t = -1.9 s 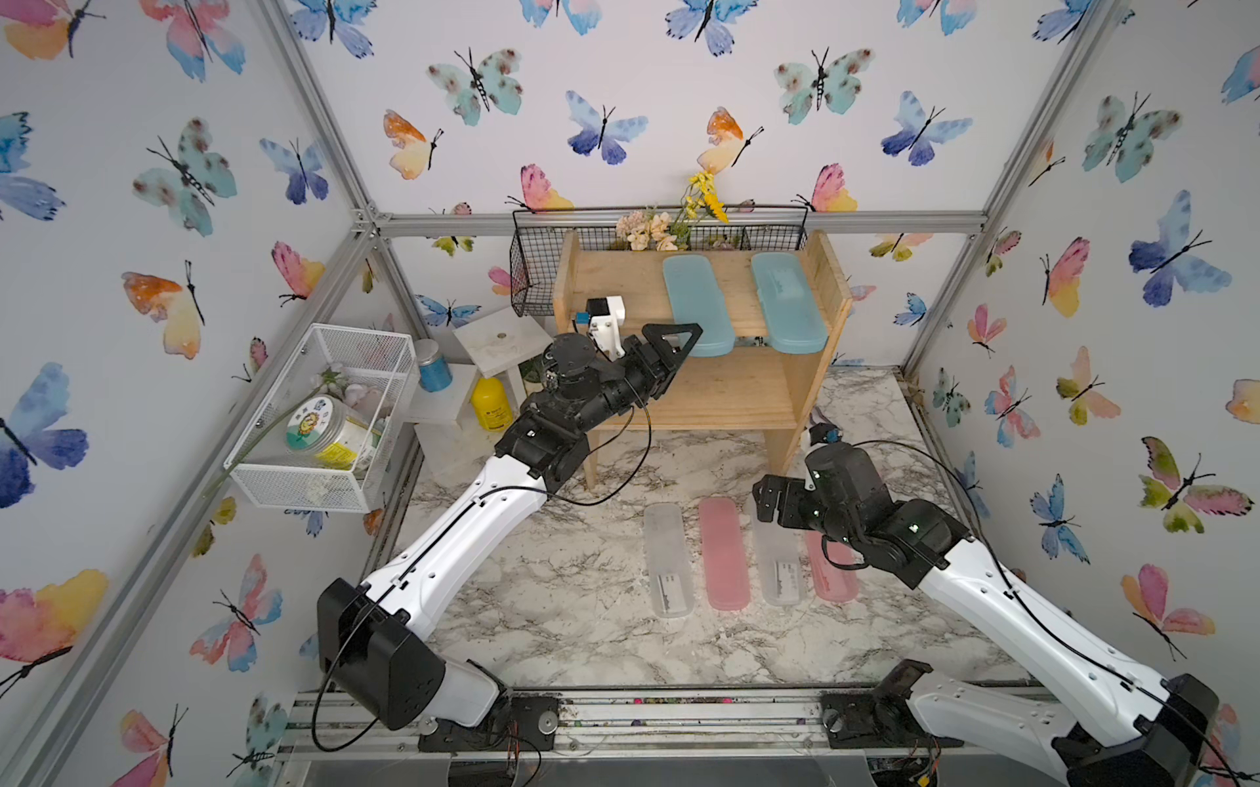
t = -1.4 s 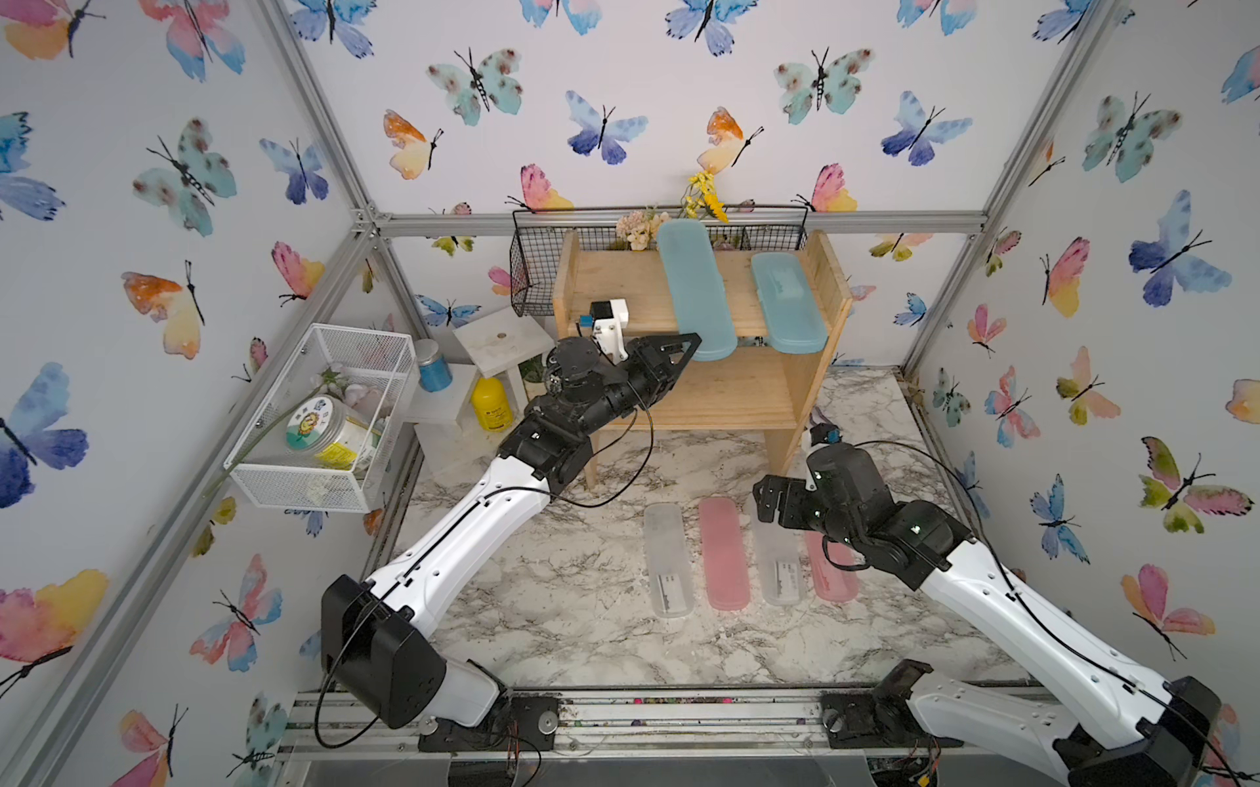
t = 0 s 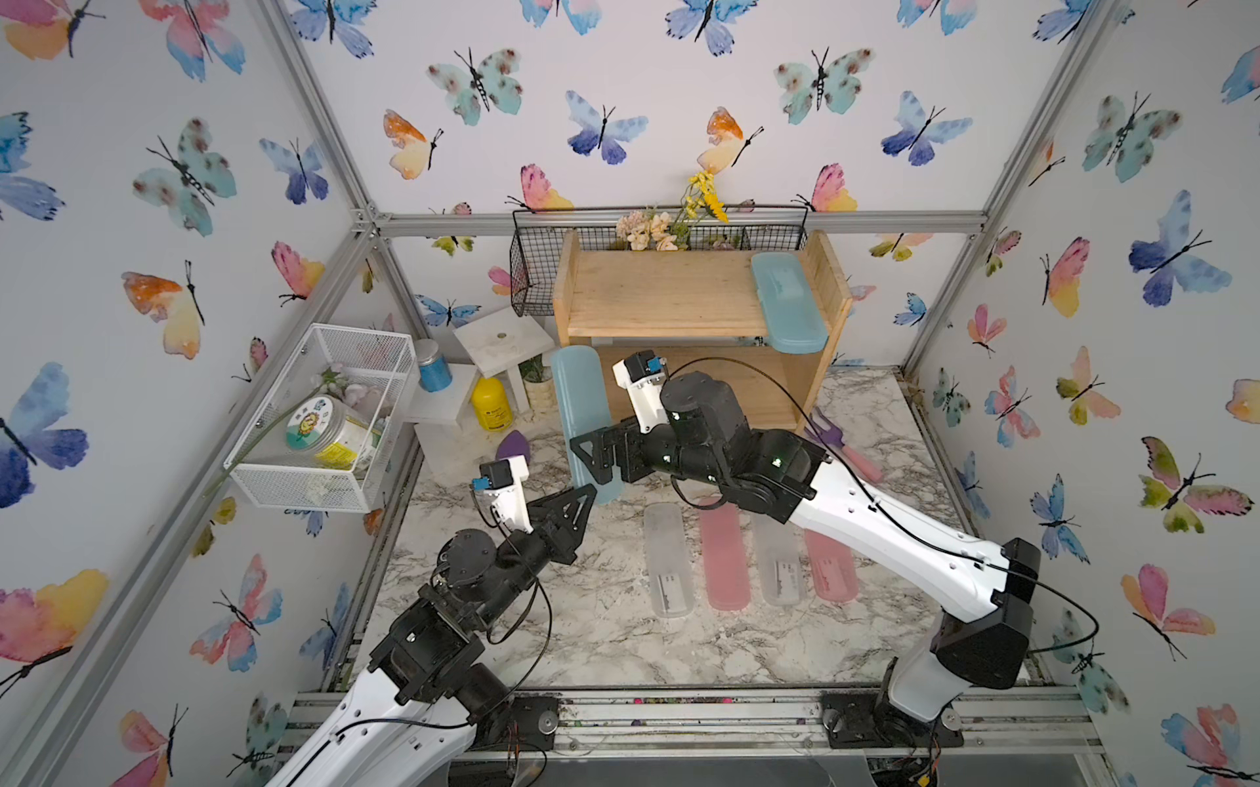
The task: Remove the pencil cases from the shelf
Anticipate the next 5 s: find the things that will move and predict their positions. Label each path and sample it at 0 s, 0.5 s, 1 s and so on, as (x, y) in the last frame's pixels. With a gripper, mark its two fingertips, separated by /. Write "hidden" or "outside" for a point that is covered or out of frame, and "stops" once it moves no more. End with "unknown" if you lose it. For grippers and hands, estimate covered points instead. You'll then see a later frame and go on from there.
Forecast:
teal pencil case: (587, 425) (585, 432) (582, 435) (587, 438) (603, 445) (669, 482) (636, 578) (605, 570) (614, 557) stops
robot's left gripper: (586, 489)/(594, 489) (583, 498)/(592, 498) (581, 498)/(588, 498) (578, 500)/(588, 500) (559, 500)/(599, 499) (526, 505)/(570, 495) (517, 503)/(565, 487) (518, 512)/(566, 496) (516, 513)/(564, 497) (517, 513)/(564, 497) (542, 491)/(584, 477)
robot's right gripper: (571, 441)/(619, 423) (554, 441)/(602, 423) (553, 442)/(602, 425) (551, 445)/(591, 433) (571, 454)/(611, 442) (639, 490)/(678, 482) (606, 580)/(644, 576) (573, 565)/(611, 566) (585, 549)/(622, 551) (584, 546)/(627, 548) (636, 518)/(686, 517)

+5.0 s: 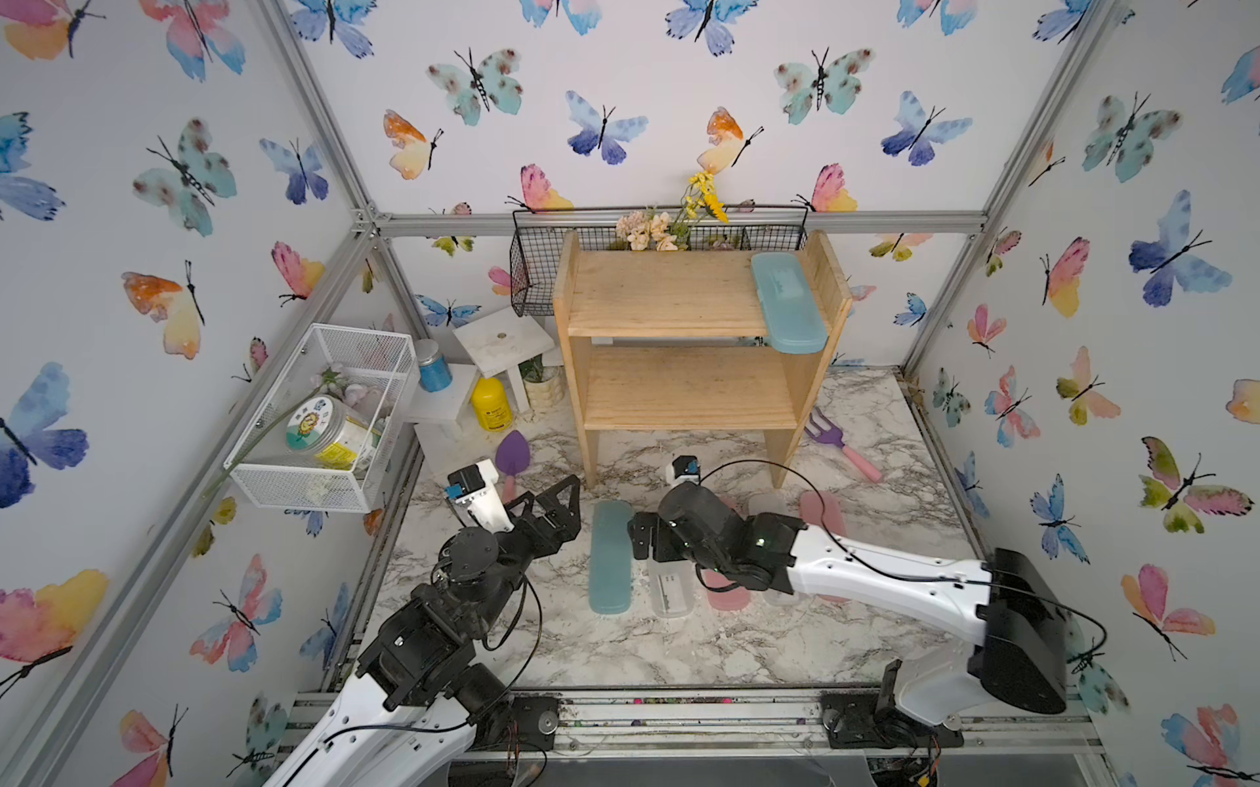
light blue pencil case: (787, 301) (787, 301) (787, 301) (787, 301) (791, 290) (746, 315) (628, 390) (602, 410) (582, 427) (579, 436) (645, 468)
robot's left gripper: (536, 495)/(579, 479) (658, 416)/(693, 401) (748, 355)/(779, 330) (774, 341)/(797, 317) (780, 338)/(790, 328) (743, 372)/(750, 368) (629, 458)/(638, 458) (590, 486)/(600, 485) (585, 496)/(595, 496) (585, 501)/(594, 501) (527, 504)/(578, 498)
robot's right gripper: (629, 521)/(678, 520) (775, 475)/(827, 489) (805, 475)/(856, 491) (800, 481)/(851, 494) (798, 484)/(848, 497) (806, 460)/(855, 470) (736, 420)/(774, 413) (583, 442)/(627, 425) (550, 436)/(596, 419) (554, 435)/(594, 423) (621, 466)/(661, 455)

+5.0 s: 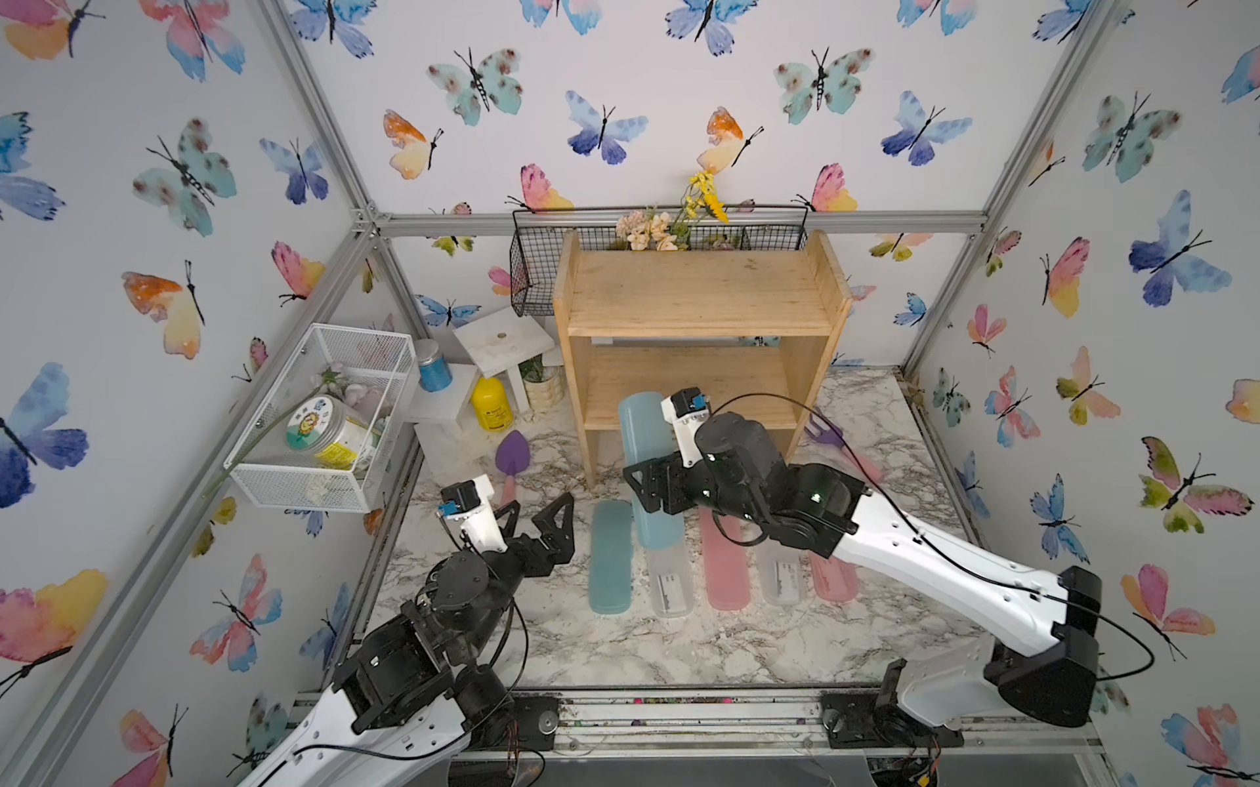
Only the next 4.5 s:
light blue pencil case: (650, 470) (577, 569) (522, 555) (546, 541) stops
robot's left gripper: (518, 504)/(570, 497) (455, 469)/(520, 456) (446, 492)/(510, 475) (446, 499)/(508, 481) (461, 496)/(523, 479) (469, 480)/(528, 460) (453, 496)/(506, 478) (472, 503)/(523, 493) (476, 489)/(527, 481) (478, 489)/(529, 482)
robot's right gripper: (628, 470)/(668, 458) (546, 562)/(584, 553) (495, 531)/(534, 534) (523, 517)/(562, 523) (529, 522)/(575, 527) (638, 506)/(686, 499) (833, 465)/(887, 481) (840, 477)/(890, 487) (829, 477)/(879, 483) (829, 474)/(879, 479)

